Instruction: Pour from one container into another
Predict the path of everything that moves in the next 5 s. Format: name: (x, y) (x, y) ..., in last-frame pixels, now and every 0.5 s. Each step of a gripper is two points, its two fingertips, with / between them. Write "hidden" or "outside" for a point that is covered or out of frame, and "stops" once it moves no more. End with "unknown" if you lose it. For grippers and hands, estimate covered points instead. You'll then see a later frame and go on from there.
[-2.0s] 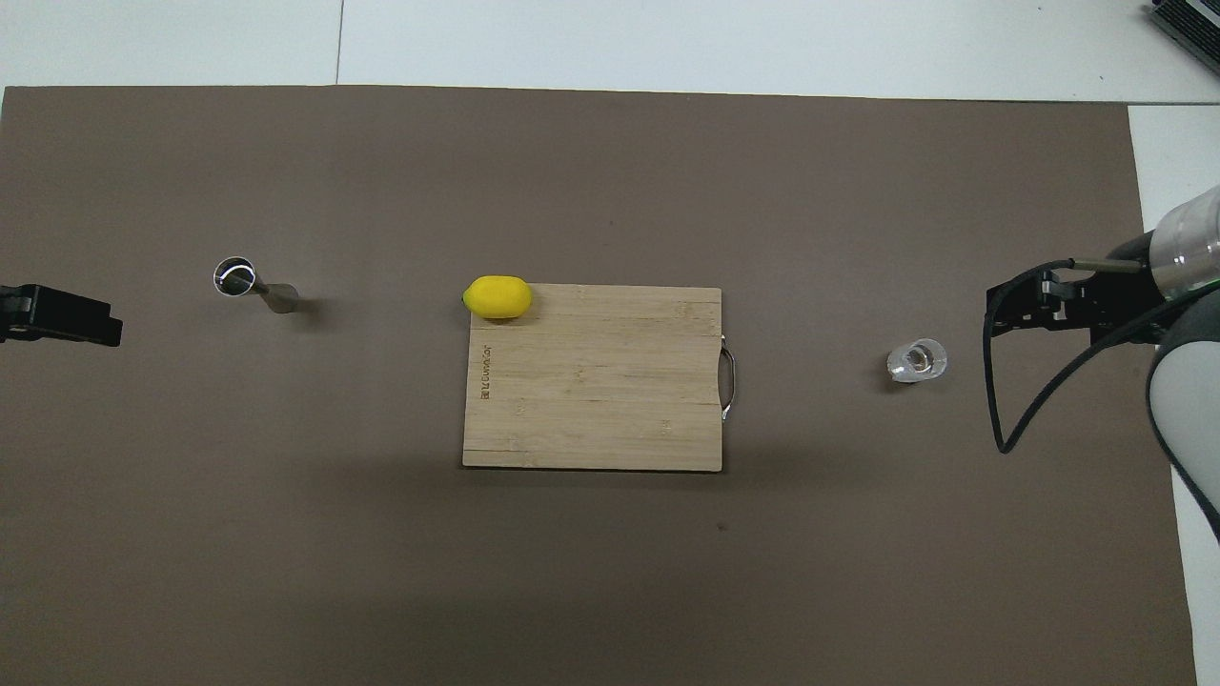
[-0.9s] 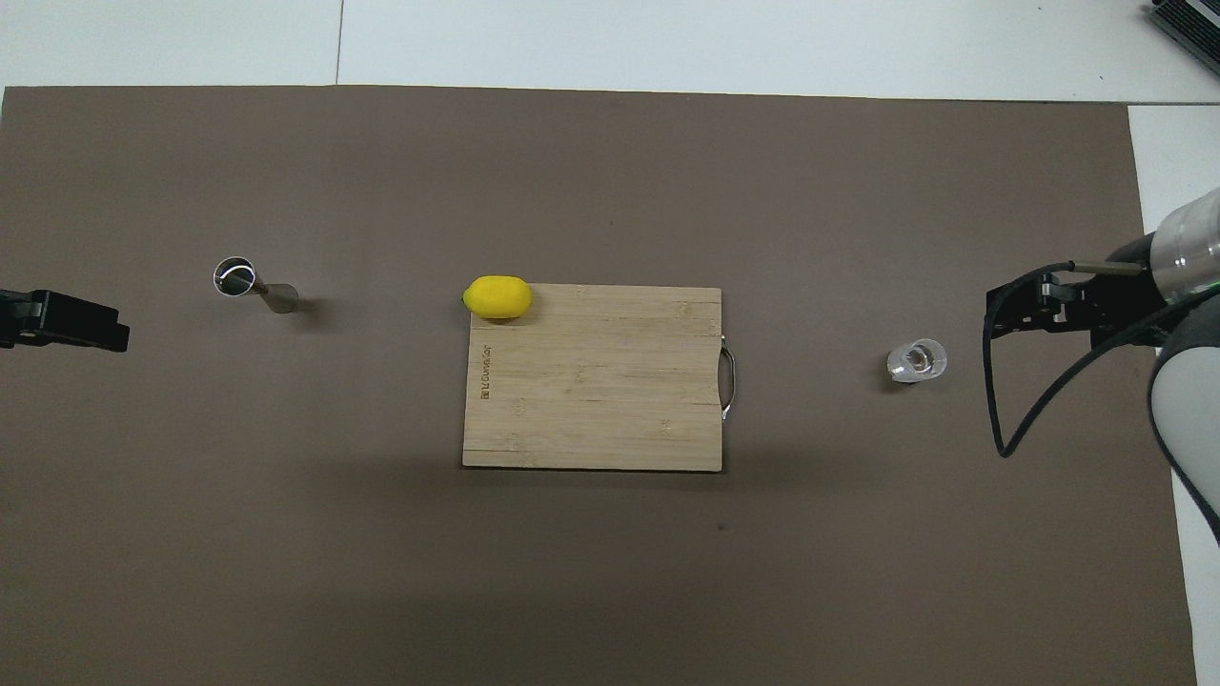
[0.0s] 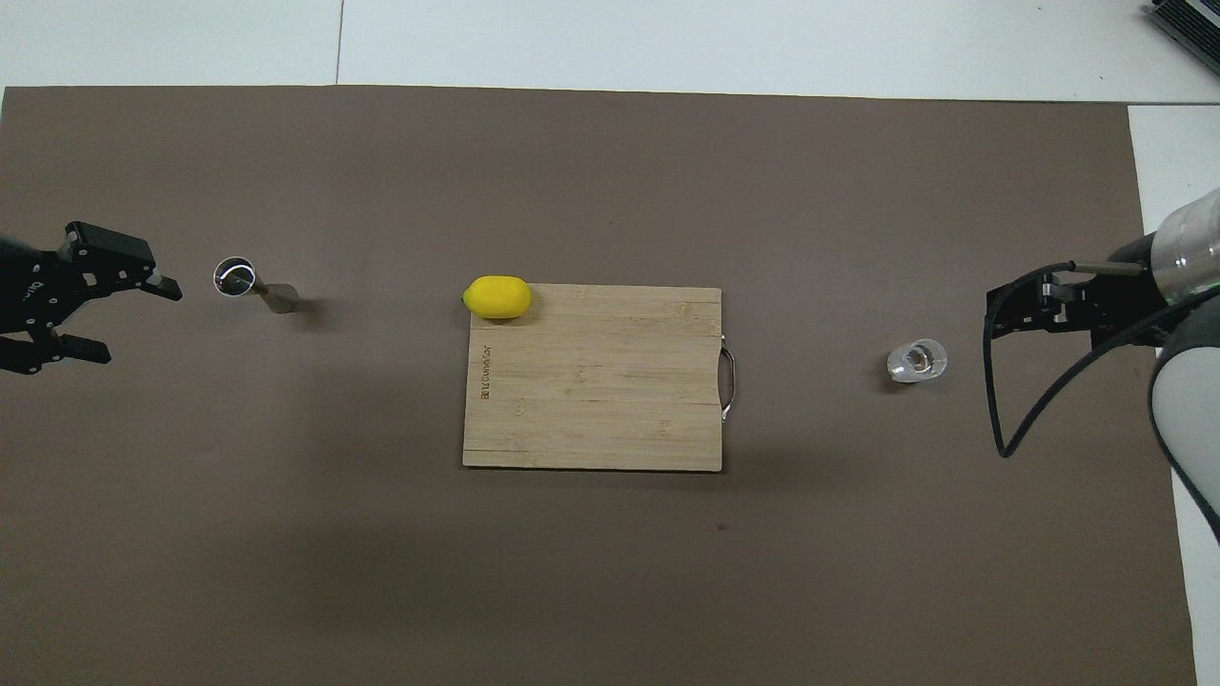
robot's left gripper: (172, 291)/(105, 350) (169, 251)/(168, 336) (149, 268)/(194, 336) (173, 292)/(221, 342) (184, 295)/(230, 337) (181, 293)/(229, 334) stops

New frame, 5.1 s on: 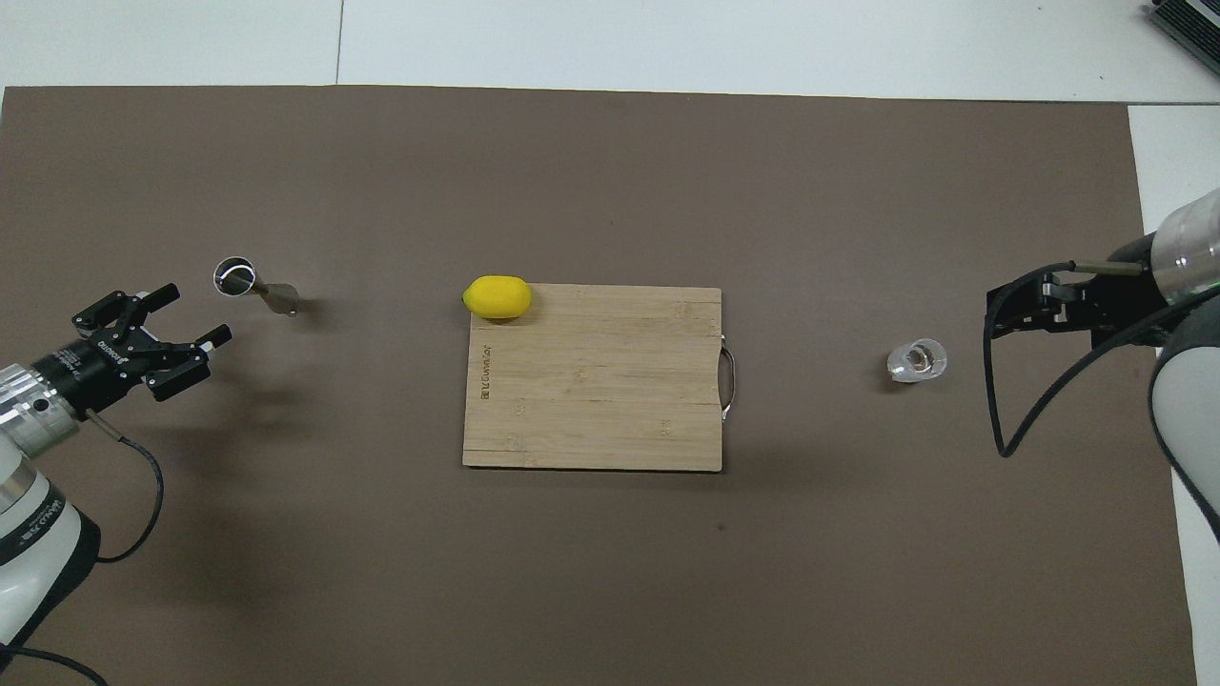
steel jigger: (257, 288) (257, 288) (257, 288) (257, 288) (257, 288) (256, 282) (269, 268) (364, 234) (431, 239) (492, 268) (572, 294)
robot's left gripper: (174, 289)/(223, 327) (175, 288)/(225, 326) (181, 283)/(231, 322) (204, 272)/(255, 311) (212, 265)/(262, 303) (223, 269)/(254, 292) (226, 248)/(254, 269) (341, 210)/(367, 235) (402, 213)/(428, 237) (471, 242)/(497, 267) (556, 267)/(581, 295)

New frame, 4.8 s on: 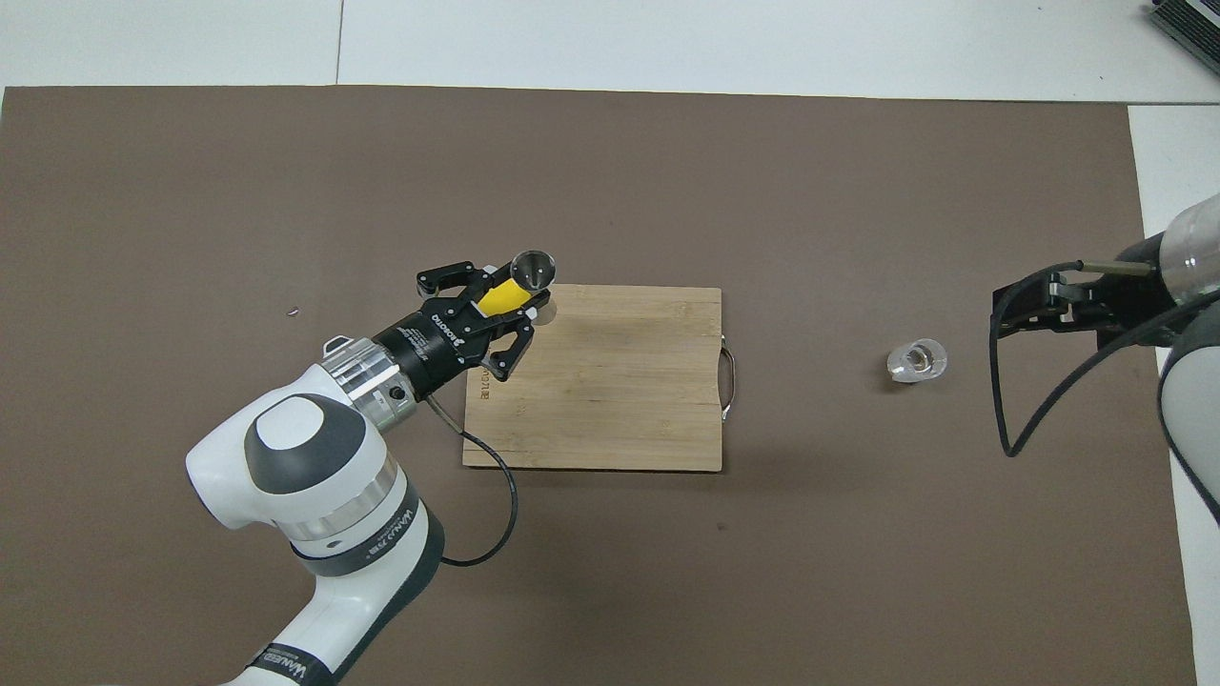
steel jigger: (538, 286) (614, 303) (619, 310) (624, 316) (637, 324) (647, 329) (650, 330) (650, 343) stops
robot's left gripper: (519, 262)/(544, 288) (598, 277)/(623, 306) (607, 283)/(631, 312) (606, 295)/(629, 321) (629, 306)/(651, 331) (635, 311)/(656, 336) (634, 312)/(655, 337) (614, 302)/(658, 354) (613, 293)/(658, 352) (581, 276)/(630, 346) (449, 206)/(493, 281)
robot's right gripper: (1099, 338)/(998, 326) (1099, 338)/(998, 326) (1122, 353)/(1021, 338) (1146, 374)/(1061, 318) (1080, 373)/(1045, 294) (1014, 367)/(993, 298) (993, 382)/(973, 322) (954, 398)/(936, 339) (932, 399)/(918, 342) (917, 387)/(909, 329) (907, 383)/(901, 334)

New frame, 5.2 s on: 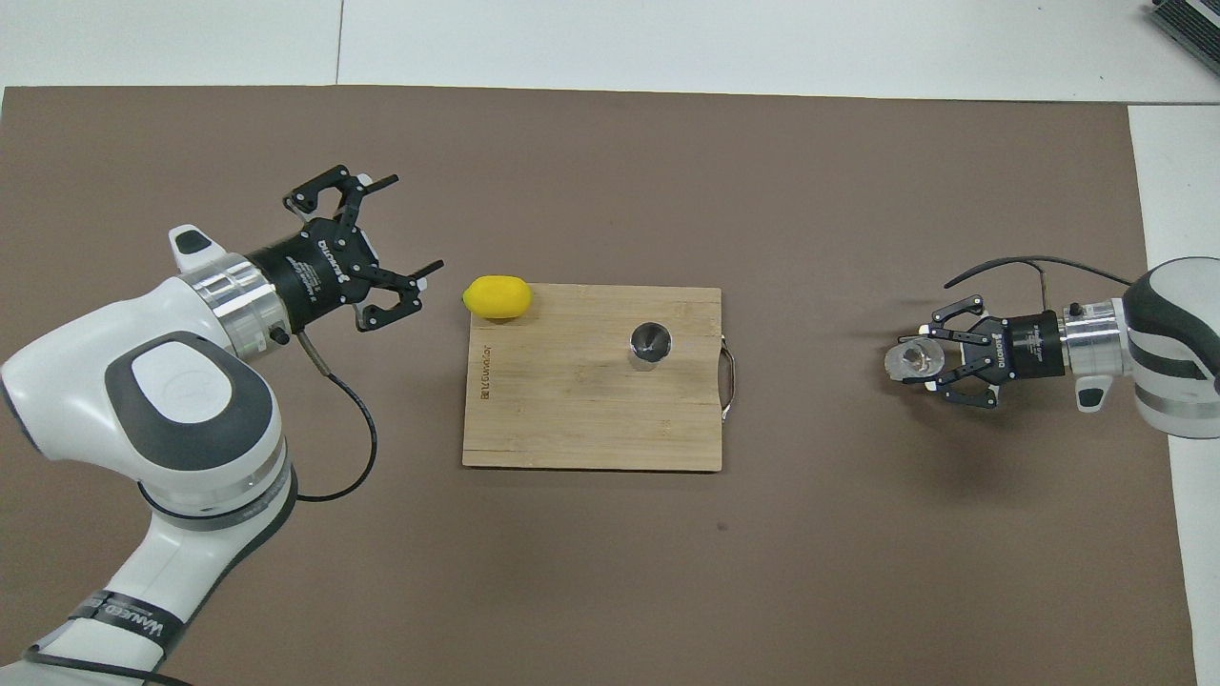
small clear glass: (913, 360) (910, 337) (825, 297) (736, 290) (689, 301) (673, 318) (669, 333) (669, 331) (673, 318) (704, 306) (784, 316)
robot's left gripper: (389, 176)/(433, 254) (241, 89)/(281, 181) (199, 112)/(175, 193) (132, 242)/(42, 271) (119, 339)/(17, 342) (113, 342)/(6, 341) (99, 342)/outside (106, 343)/outside (118, 345)/(9, 340) stops
robot's right gripper: (902, 377)/(898, 342) (903, 357)/(899, 320) (810, 322)/(808, 282) (724, 318)/(721, 278) (690, 327)/(683, 287) (681, 343)/(668, 304) (690, 348)/(674, 310) (687, 347)/(673, 308) (682, 342)/(672, 302) (701, 333)/(693, 293) (777, 342)/(769, 305)

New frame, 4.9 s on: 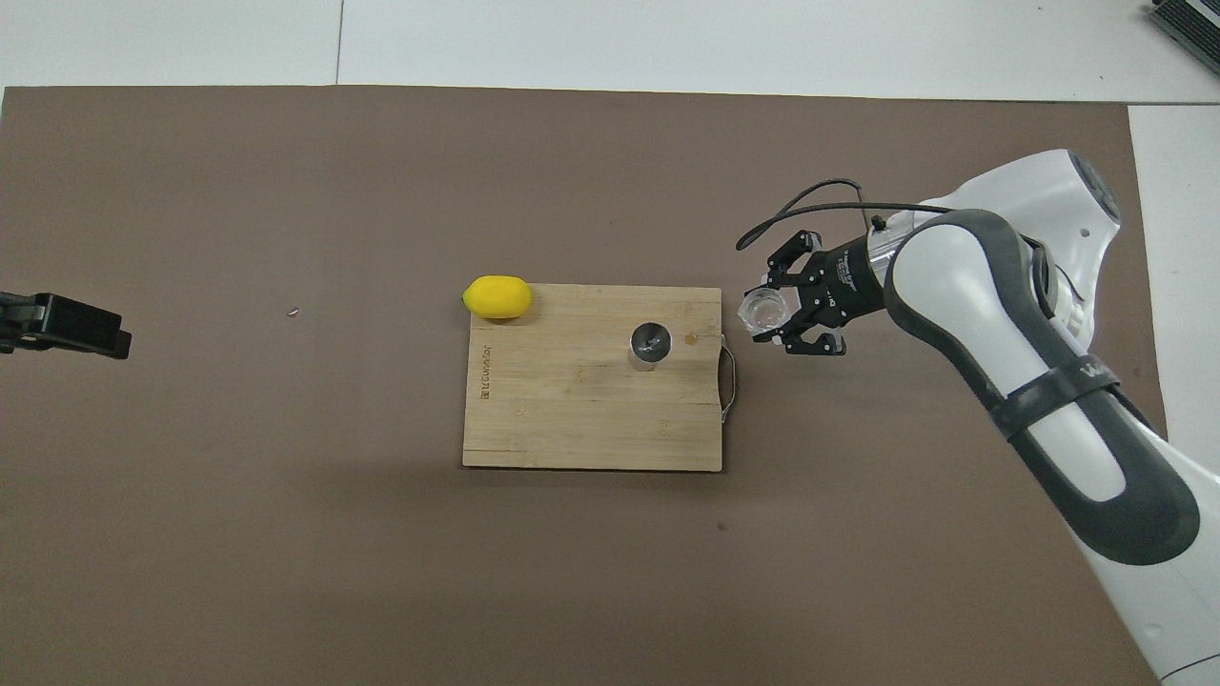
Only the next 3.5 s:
small clear glass: (764, 311) (846, 334) (882, 344) stops
robot's right gripper: (761, 337)/(753, 300) (851, 357)/(843, 323) (893, 369)/(884, 323) (974, 373)/(956, 308) (982, 358)/(918, 330) (985, 321)/(903, 311) (1075, 313)/(975, 302) (1091, 353)/(989, 342)

